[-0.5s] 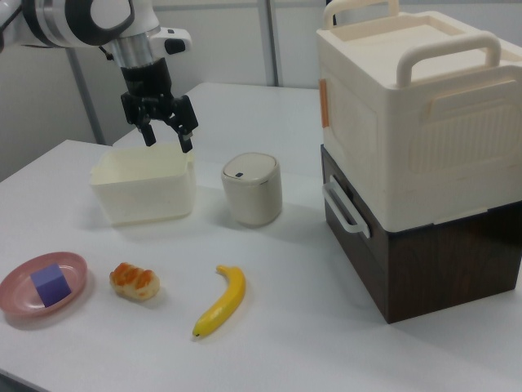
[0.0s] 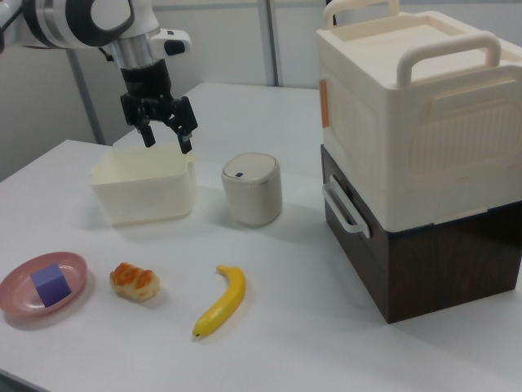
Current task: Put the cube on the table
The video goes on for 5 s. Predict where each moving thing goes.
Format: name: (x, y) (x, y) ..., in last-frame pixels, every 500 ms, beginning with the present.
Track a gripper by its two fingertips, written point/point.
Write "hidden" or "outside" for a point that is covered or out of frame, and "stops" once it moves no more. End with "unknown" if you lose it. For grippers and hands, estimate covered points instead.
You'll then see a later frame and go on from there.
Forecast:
purple cube: (51, 285) (51, 285) (51, 285) (51, 285) (51, 285) (51, 285) (50, 285) (50, 285) (59, 258) (87, 243) (133, 249)
gripper: (189, 152)/(156, 146) (189, 152)/(156, 147) (189, 156)/(156, 151) (161, 159)/(127, 155) (129, 204)/(98, 196) (88, 251)/(66, 239) (63, 277)/(46, 265) (57, 288)/(44, 279) (47, 271)/(36, 265) (120, 229)/(105, 223) (186, 238)/(168, 233)

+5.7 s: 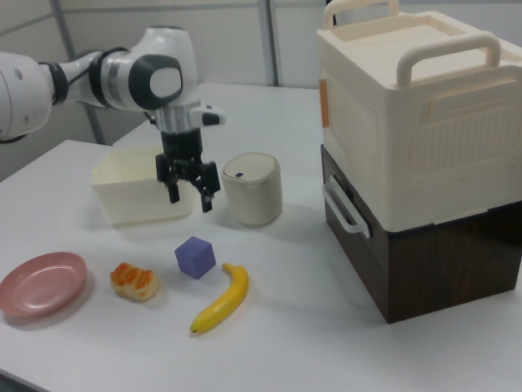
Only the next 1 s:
gripper: (210, 211)/(181, 203) (201, 167)/(171, 160) (182, 149)/(153, 142)

